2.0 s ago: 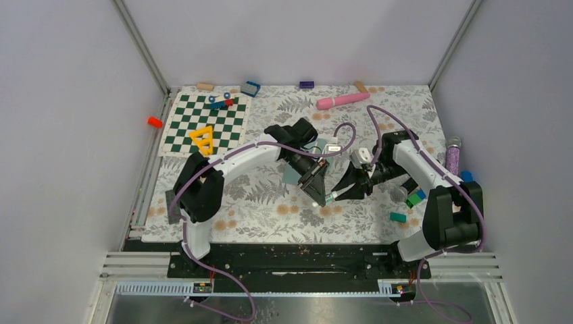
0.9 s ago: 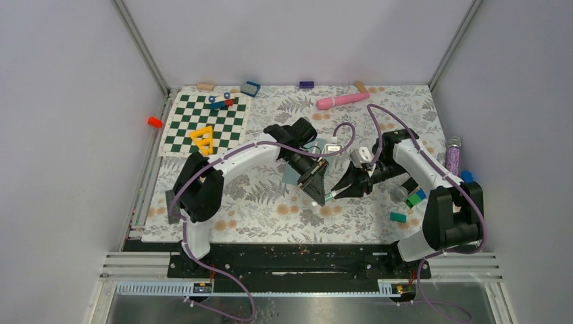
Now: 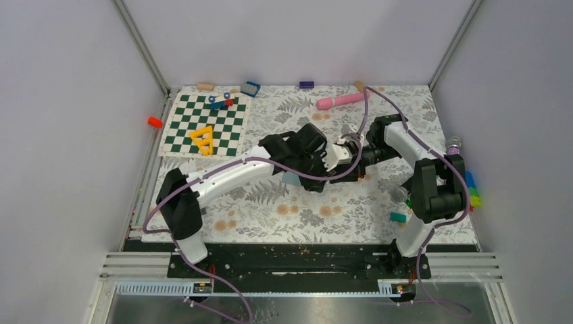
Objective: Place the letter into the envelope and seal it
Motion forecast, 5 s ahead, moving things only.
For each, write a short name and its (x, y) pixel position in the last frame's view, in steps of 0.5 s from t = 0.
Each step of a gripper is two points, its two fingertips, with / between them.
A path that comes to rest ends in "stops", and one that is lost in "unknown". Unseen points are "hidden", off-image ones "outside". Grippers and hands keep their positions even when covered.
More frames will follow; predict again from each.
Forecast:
robot's left gripper: (321, 186)/(322, 190) (326, 184)/(328, 188) (317, 172)/(318, 176) (314, 162)/(316, 165) (320, 167)/(321, 170) (321, 168)/(322, 171) stops
robot's right gripper: (329, 182)/(327, 178) (332, 179)/(326, 163) (352, 166)/(355, 148) (348, 158)/(362, 140) (331, 158)/(335, 144) (324, 164)/(326, 153) (321, 164)/(322, 157) (321, 164)/(321, 162) (324, 163)/(324, 161) (325, 161)/(326, 158) (324, 167)/(324, 160)

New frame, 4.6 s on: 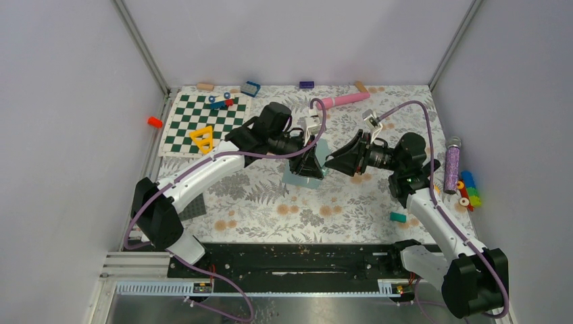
green and white glue stick: (325, 164) (325, 163) (324, 162) (325, 159) (319, 153) (310, 147) stops
robot's left gripper: (323, 173)/(323, 175) (323, 173)/(323, 175) (322, 173)/(323, 176) (289, 145)/(299, 155) (284, 161)/(292, 163) (289, 162)/(291, 162) (291, 164)/(292, 163) (291, 168)/(291, 168) stops
robot's right gripper: (325, 162)/(326, 157) (323, 168)/(324, 162) (322, 168)/(322, 165) (322, 154)/(323, 151) (315, 154)/(316, 150) (305, 149)/(306, 145) (302, 149)/(305, 148) (309, 150)/(312, 149) stops

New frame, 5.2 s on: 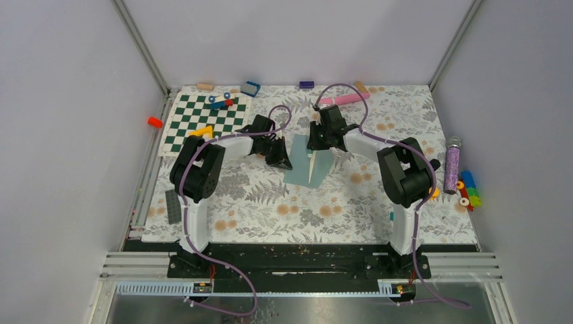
robot's right gripper: (309, 147)/(313, 147) (308, 149)/(311, 149) (309, 154)/(312, 153) (307, 156)/(310, 156) (307, 159)/(310, 159) (305, 138)/(308, 137) (311, 142)/(314, 142) (311, 144)/(315, 144) stops

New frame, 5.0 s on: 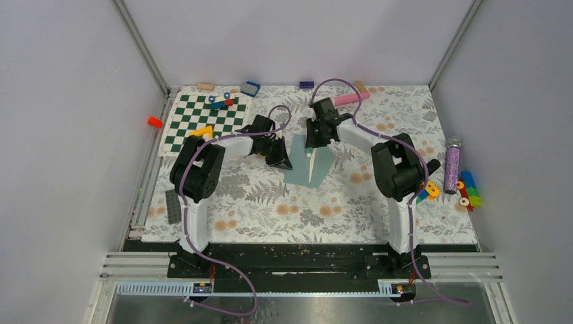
green and white glue stick: (309, 150) (307, 154) (307, 158) (309, 161) (308, 156) (294, 153) (274, 156) (260, 166) (255, 170) (240, 168) (237, 168)
robot's left gripper: (292, 168)/(292, 168) (292, 168)/(292, 168) (292, 168)/(292, 168) (292, 168)/(292, 168) (292, 168)/(292, 168) (279, 158)/(295, 154) (243, 128)/(258, 121) (233, 130)/(247, 122) (234, 130)/(247, 121) (235, 132)/(248, 123) (249, 137)/(263, 130)
robot's right gripper: (308, 147)/(311, 147) (306, 150)/(309, 150) (307, 154)/(310, 154) (308, 157)/(311, 157) (307, 155)/(310, 154) (299, 147)/(303, 147) (277, 149)/(280, 149) (257, 161)/(260, 162) (257, 166)/(264, 167) (258, 166)/(267, 167) (289, 141)/(299, 141)

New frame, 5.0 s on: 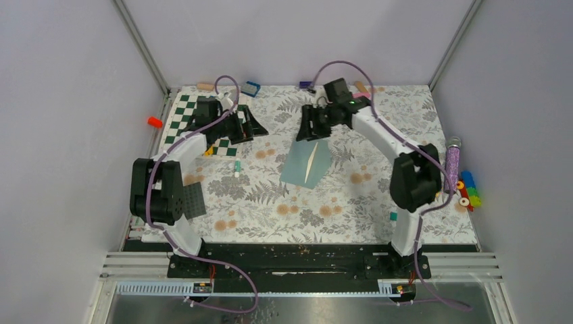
green and white glue stick: (237, 168) (240, 168) (243, 168) (247, 168) (251, 167) (258, 167) (266, 167) (275, 167) (281, 167) (282, 167) (286, 167)
robot's left gripper: (253, 138)/(268, 132) (278, 154)/(294, 152) (284, 161)/(295, 158) (288, 163)/(296, 161) (292, 164)/(299, 162) (292, 164)/(299, 163) (293, 164)/(299, 163) (295, 168)/(301, 166) (295, 168)/(300, 167) (298, 164)/(303, 163) (302, 166)/(304, 166)
robot's right gripper: (297, 140)/(307, 140) (325, 161)/(336, 163) (326, 161)/(337, 165) (314, 153)/(323, 160) (308, 153)/(317, 160) (305, 151)/(314, 159) (300, 152)/(309, 159) stops

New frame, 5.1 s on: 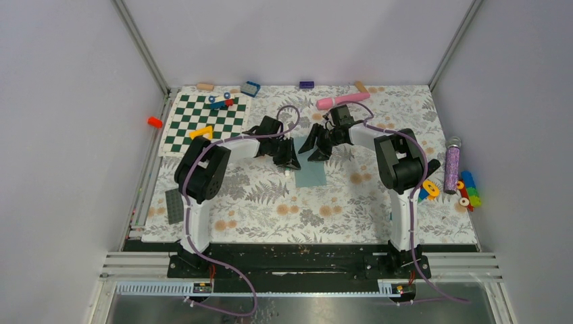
robot's left gripper: (299, 168)/(301, 168) (300, 168)/(300, 168) (300, 168)/(300, 168) (300, 168)/(300, 168) (300, 168)/(300, 168) (301, 168)/(301, 168) (307, 161)/(307, 161) (311, 165)/(311, 165) stops
robot's right gripper: (299, 153)/(308, 160) (300, 154)/(308, 160) (308, 162)/(308, 162) (313, 161)/(313, 161) (314, 156)/(314, 156) (313, 157)/(313, 157) (314, 163)/(314, 163) (314, 162)/(314, 162) (315, 157)/(320, 159) (324, 167)/(332, 170) (319, 172)/(328, 176)

